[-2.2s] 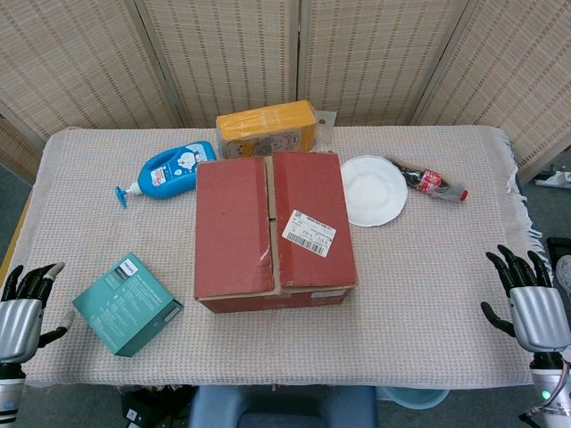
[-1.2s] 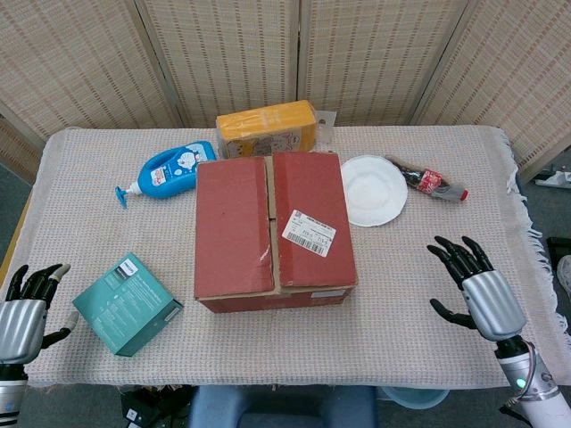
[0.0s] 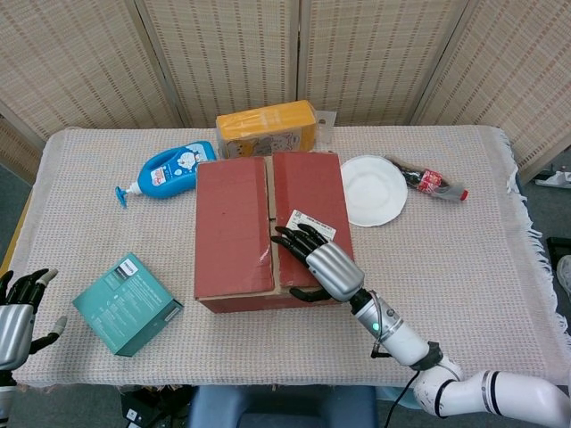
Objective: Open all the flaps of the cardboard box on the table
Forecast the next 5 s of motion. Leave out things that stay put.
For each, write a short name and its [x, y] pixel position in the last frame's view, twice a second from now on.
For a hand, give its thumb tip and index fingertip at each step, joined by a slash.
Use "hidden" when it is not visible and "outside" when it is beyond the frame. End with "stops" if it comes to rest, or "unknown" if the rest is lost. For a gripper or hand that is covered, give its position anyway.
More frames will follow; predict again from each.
left hand: [64, 318]/[57, 271] [66, 317]/[60, 270] [79, 310]/[76, 263] [104, 301]/[106, 251] [190, 284]/[209, 251] [260, 297]/[287, 265] [274, 300]/[294, 257] [268, 295]/[280, 253] [255, 285]/[260, 246] [227, 268]/[227, 229] [186, 247]/[178, 210]
right hand: [291, 290]/[271, 238] [297, 280]/[280, 222] [345, 267]/[344, 212] [412, 287]/[425, 232] [449, 292]/[468, 234] [454, 290]/[474, 230] [454, 288]/[473, 229] [455, 287]/[475, 228] [459, 286]/[481, 227] [459, 283]/[480, 224] [457, 279]/[478, 219]

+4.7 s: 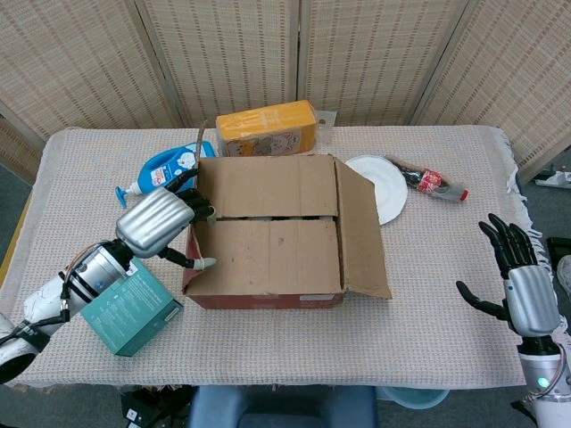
red cardboard box: [277, 232] [266, 228] [264, 233] [264, 233] [264, 233] [264, 233] [264, 232] [264, 221] [264, 212] [264, 222] [264, 222]
left hand: [215, 261]/[212, 222] [174, 242]/[165, 206] [164, 241]/[153, 209] [190, 279]/[186, 243] [186, 284]/[182, 248] [183, 285]/[178, 248] [180, 285]/[175, 249] [178, 289]/[170, 253] [176, 288]/[170, 253] [175, 286]/[169, 252] [170, 275]/[162, 240]
right hand: [458, 283]/[479, 223] [450, 277]/[469, 217] [418, 273]/[423, 212] [344, 245]/[335, 187] [309, 227]/[295, 173] [297, 213]/[282, 156] [293, 175]/[285, 115] [302, 134]/[300, 74] [315, 121]/[315, 60] [317, 136]/[314, 75] [348, 209]/[339, 144]

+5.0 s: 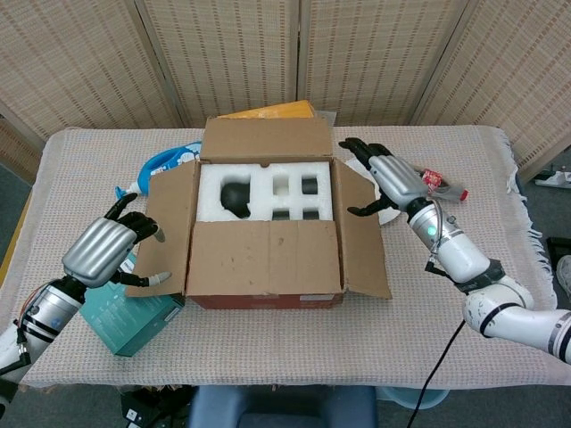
red cardboard box: [264, 222] [264, 222] [264, 222] [264, 222] [264, 222] [264, 222] [264, 222] [264, 224] [264, 232] [264, 238] [264, 240]
left hand: [170, 275]/[162, 240] [150, 259]/[143, 213] [118, 260]/[106, 217] [103, 261]/[87, 220] [104, 260]/[88, 219] [107, 259]/[91, 217] [112, 256]/[96, 214] [112, 255]/[95, 212] [107, 254]/[90, 212] [95, 261]/[79, 216] [81, 282]/[70, 235]
right hand: [348, 209]/[339, 144] [351, 268]/[329, 204] [330, 271]/[310, 209] [316, 265]/[297, 207] [312, 266]/[296, 207] [314, 262]/[299, 202] [343, 259]/[309, 198] [383, 287]/[332, 232] [402, 329]/[346, 262] [413, 339]/[370, 266] [433, 314]/[424, 244]

